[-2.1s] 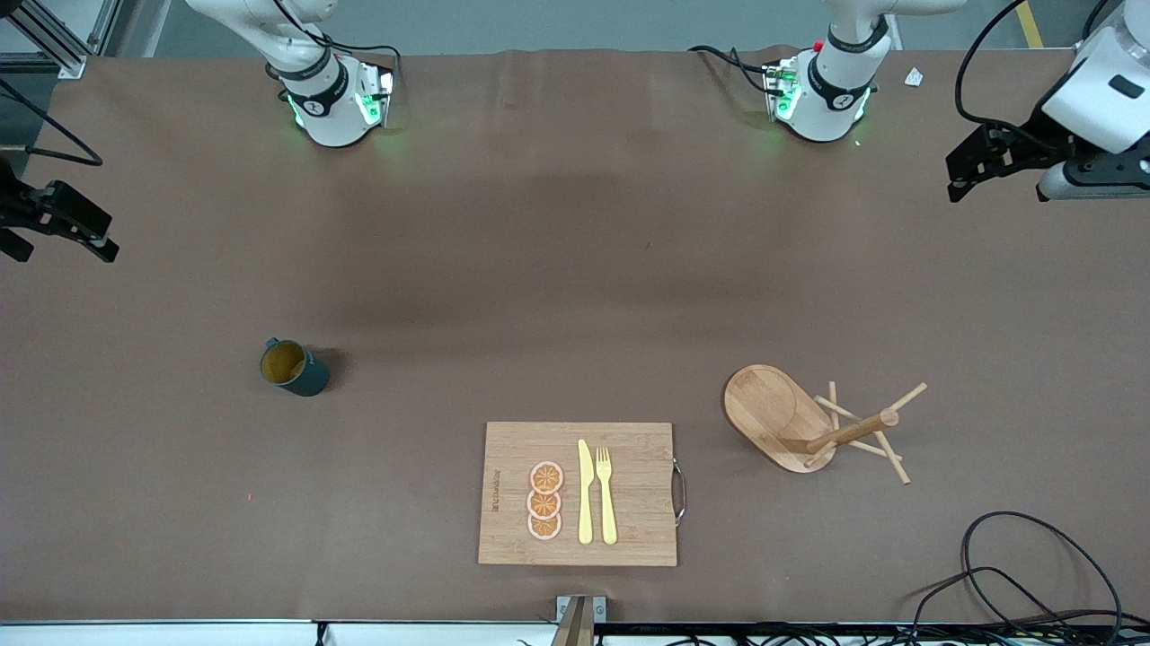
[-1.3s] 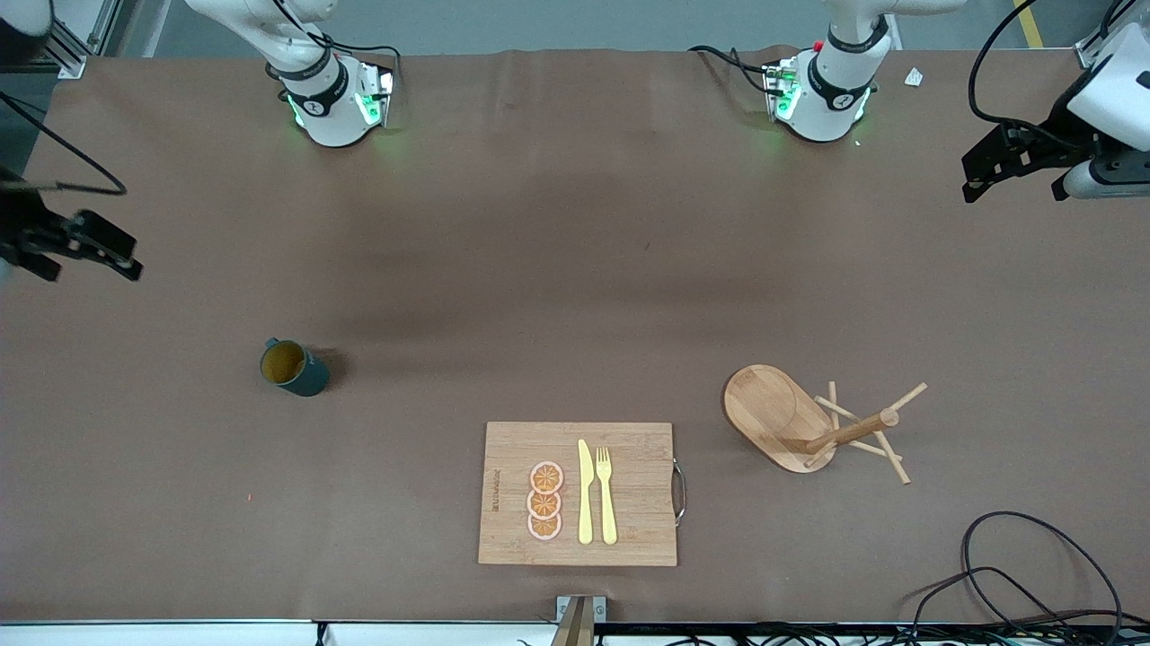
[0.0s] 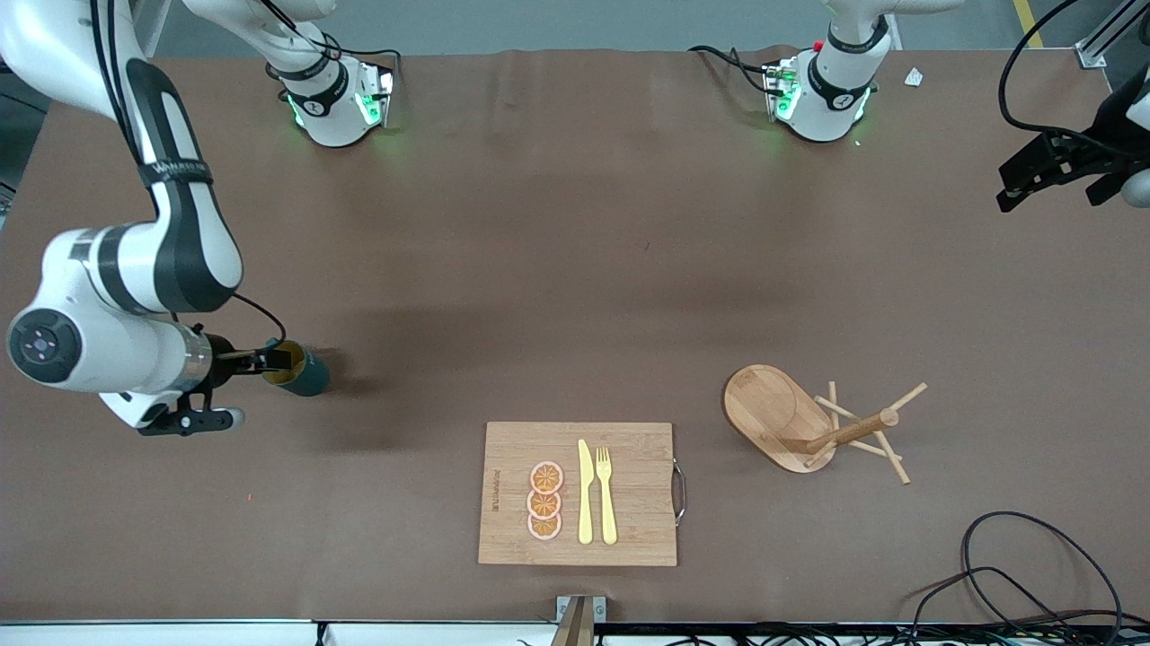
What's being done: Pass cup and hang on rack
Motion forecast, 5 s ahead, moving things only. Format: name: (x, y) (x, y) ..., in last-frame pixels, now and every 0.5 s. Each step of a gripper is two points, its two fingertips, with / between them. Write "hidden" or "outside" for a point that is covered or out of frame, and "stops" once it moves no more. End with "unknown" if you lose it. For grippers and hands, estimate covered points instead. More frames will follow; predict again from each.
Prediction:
dark teal mug: (295, 368) (295, 368) (298, 370) (303, 377) (332, 382) (451, 376) (576, 349) (603, 342) (630, 336) (640, 334) (640, 334)
robot's left gripper: (1003, 207)/(1086, 200) (1028, 211)/(1112, 214) (1037, 219)/(1118, 222) (1041, 225)/(1121, 227) (1045, 231)/(1123, 232) (1039, 237)/(1116, 238) (1027, 245)/(1102, 247) (1031, 260)/(1105, 262) (976, 264)/(1051, 272) (865, 287)/(934, 286) (698, 298)/(756, 277)
robot's right gripper: (231, 368)/(285, 364) (262, 370)/(311, 371) (289, 364)/(328, 365) (309, 364)/(312, 364) (329, 379)/(333, 379) (468, 356)/(472, 356) (602, 336)/(605, 336) (645, 323)/(655, 323) (600, 339)/(647, 342) (435, 412)/(490, 425) (264, 439)/(320, 459)

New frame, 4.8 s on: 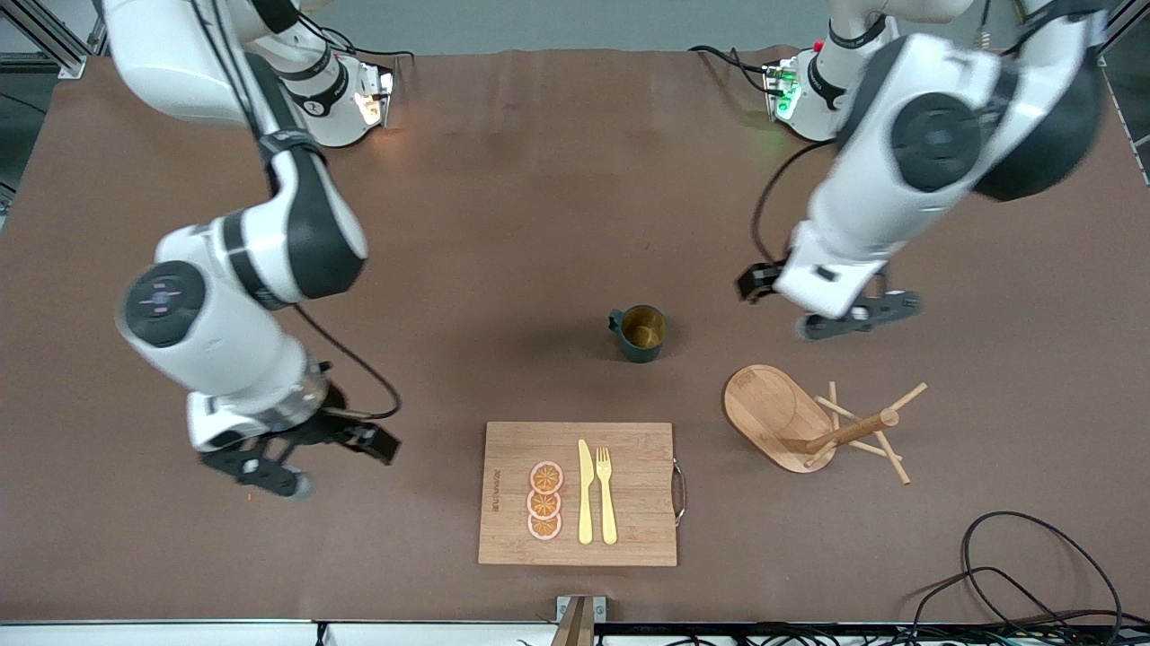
dark teal mug: (640, 334) (640, 334) (640, 334) (640, 334) (640, 334) (639, 334) (638, 345) (644, 366) (655, 365) (677, 370) (715, 390)
robot's left gripper: (756, 297)/(819, 281) (640, 295)/(693, 268) (586, 298)/(625, 264) (593, 320)/(622, 285) (602, 327)/(626, 300) (610, 325)/(623, 311) (605, 332)/(612, 324) (608, 359)/(615, 350) (623, 348)/(630, 338) (661, 361)/(665, 348) (723, 383)/(725, 370)
robot's right gripper: (332, 437)/(387, 457) (154, 424)/(218, 432) (85, 342)/(154, 344) (72, 290)/(143, 292) (39, 284)/(116, 287) (42, 277)/(118, 280) (38, 277)/(114, 280) (38, 277)/(114, 280) (34, 278)/(103, 282) stops

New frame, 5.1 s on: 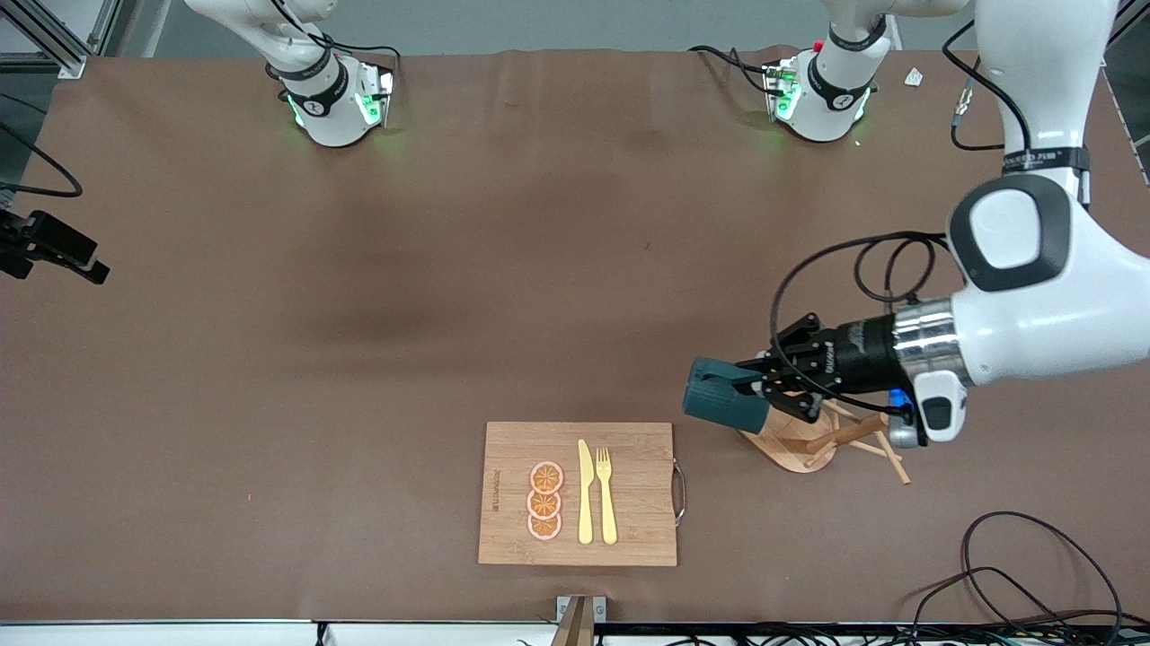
dark teal mug: (726, 395) (768, 400) (780, 405) (800, 400) (822, 400) (819, 402) stops
robot's left gripper: (737, 386)/(739, 372) (784, 394)/(786, 381) (797, 399)/(799, 387) (815, 390)/(817, 378) (842, 394)/(844, 383) (840, 397)/(841, 385) (842, 399)/(843, 388) (848, 401)/(849, 389) (850, 417)/(852, 376) (860, 412)/(864, 359) (826, 366)/(850, 321)

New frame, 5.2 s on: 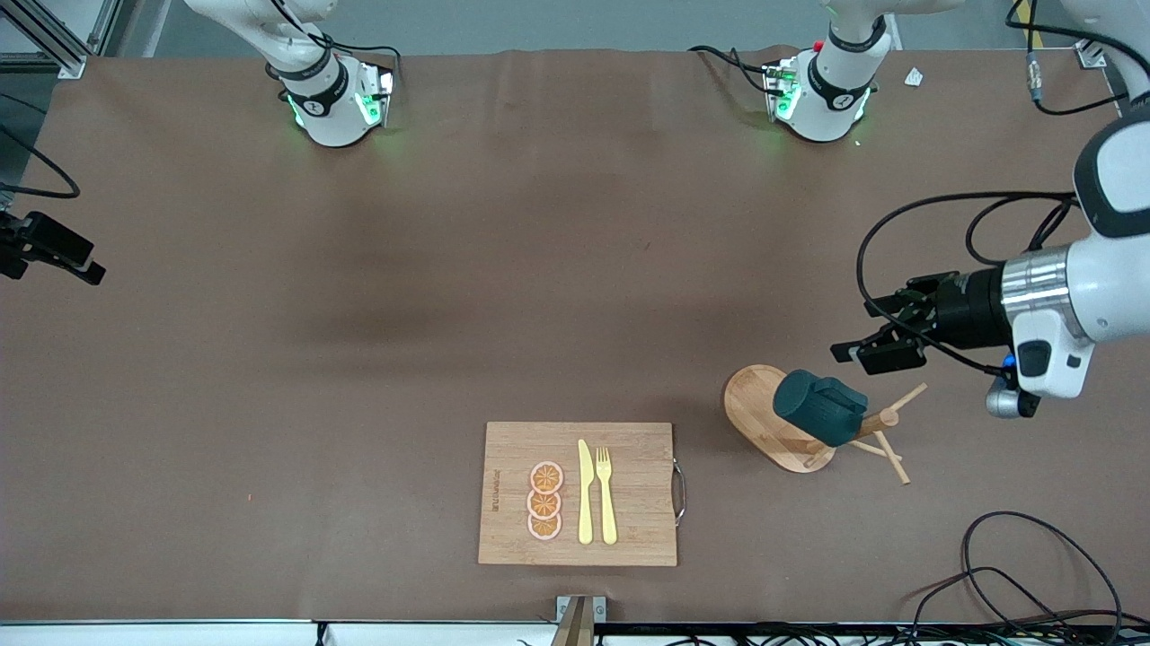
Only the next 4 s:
robot's left gripper: (835, 352)/(865, 310) (855, 308)/(913, 282) (915, 245)/(993, 239) (965, 208)/(1048, 206) (974, 188)/(1056, 183) (972, 188)/(1054, 184) (967, 187)/(1047, 184) stops

